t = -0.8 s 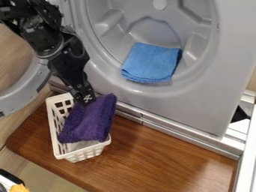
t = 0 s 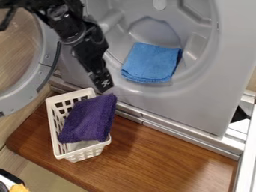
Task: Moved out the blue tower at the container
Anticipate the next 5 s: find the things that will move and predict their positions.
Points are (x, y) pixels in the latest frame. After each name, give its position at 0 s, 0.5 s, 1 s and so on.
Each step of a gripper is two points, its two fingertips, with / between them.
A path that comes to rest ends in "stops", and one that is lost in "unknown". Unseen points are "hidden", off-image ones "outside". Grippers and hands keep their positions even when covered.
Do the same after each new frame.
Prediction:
blue folded towel: (152, 63) (154, 62) (156, 62) (156, 63) (153, 62) (154, 79) (159, 112) (158, 135) (154, 153) (149, 170) (146, 180)
black robot gripper: (106, 90)/(110, 86) (119, 85)/(123, 80) (133, 80)/(136, 74) (136, 79)/(139, 74) (133, 72)/(136, 68) (137, 87)/(140, 83) (146, 125)/(149, 121) (149, 150)/(152, 144) (146, 165)/(151, 156) (144, 180)/(150, 168) (143, 190)/(149, 176)

